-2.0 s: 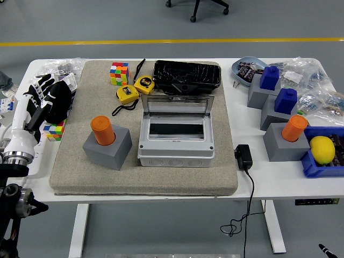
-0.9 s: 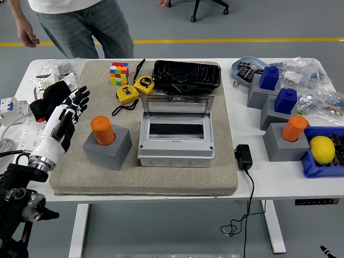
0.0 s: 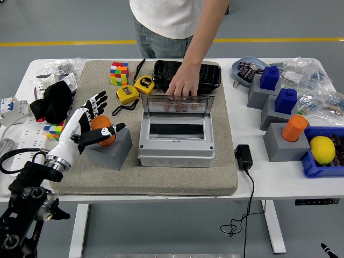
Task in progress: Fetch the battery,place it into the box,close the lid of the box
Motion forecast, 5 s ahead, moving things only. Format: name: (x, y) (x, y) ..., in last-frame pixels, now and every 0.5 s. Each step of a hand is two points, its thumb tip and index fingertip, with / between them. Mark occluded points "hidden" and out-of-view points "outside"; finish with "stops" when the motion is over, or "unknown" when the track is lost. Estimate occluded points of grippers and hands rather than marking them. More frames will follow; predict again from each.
orange cylinder battery: (103, 131) (103, 131) (102, 131) (102, 131) (101, 131) (99, 132) (95, 131) (91, 124) (111, 117) (154, 136) (172, 140)
left robot hand: (125, 125)/(105, 92) (120, 123)/(102, 94) (126, 127)/(110, 101) (125, 127)/(112, 107) (123, 124)/(113, 115) (123, 124)/(111, 122) (121, 119)/(105, 121) (114, 107)/(98, 111) (141, 105)/(122, 105) (190, 127)/(171, 121) (210, 132)/(192, 123)
human hand on the left: outside (145, 26)/(142, 31) (144, 27)/(143, 31) (145, 28)/(144, 33) (142, 29)/(140, 33) (137, 28)/(134, 33) outside outside outside outside outside

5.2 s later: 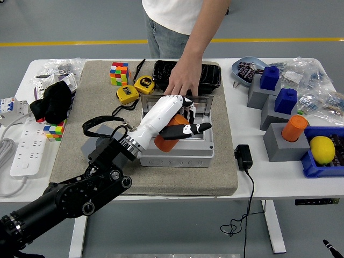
orange cylinder battery: (171, 133) (171, 114) (175, 124) (174, 125) (173, 127) (173, 133) hidden hidden hidden hidden hidden
transparent box lid: (177, 105) (177, 103) (177, 103) (177, 103) (177, 104) (177, 104) (177, 104) (177, 104) (177, 104) (177, 115) (176, 126)
left robot hand: (211, 125)/(192, 117) (212, 114)/(191, 102) (216, 133)/(196, 113) (214, 138)/(195, 116) (213, 134)/(201, 109) (216, 133)/(215, 101) (214, 116)/(208, 82) (197, 91)/(182, 57) (199, 113)/(185, 89) (206, 137)/(191, 111) (190, 131)/(180, 110)
human hand on the left: outside outside outside outside outside outside outside (143, 23)/(141, 26) (144, 26)/(141, 29) (151, 21)/(150, 24) (155, 19)/(154, 23)

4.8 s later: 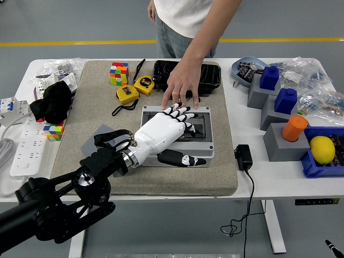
left robot hand: (206, 162)/(194, 133) (166, 85)/(160, 75) (38, 53)/(63, 58) (15, 67)/(8, 59) (30, 80)/(49, 83) (30, 81)/(52, 86) (38, 80)/(56, 85) (42, 80)/(59, 85) stops
human hand on the right: (169, 96)/(163, 109) (169, 96)/(163, 109) (69, 32)/(82, 37) outside outside outside outside outside outside outside outside

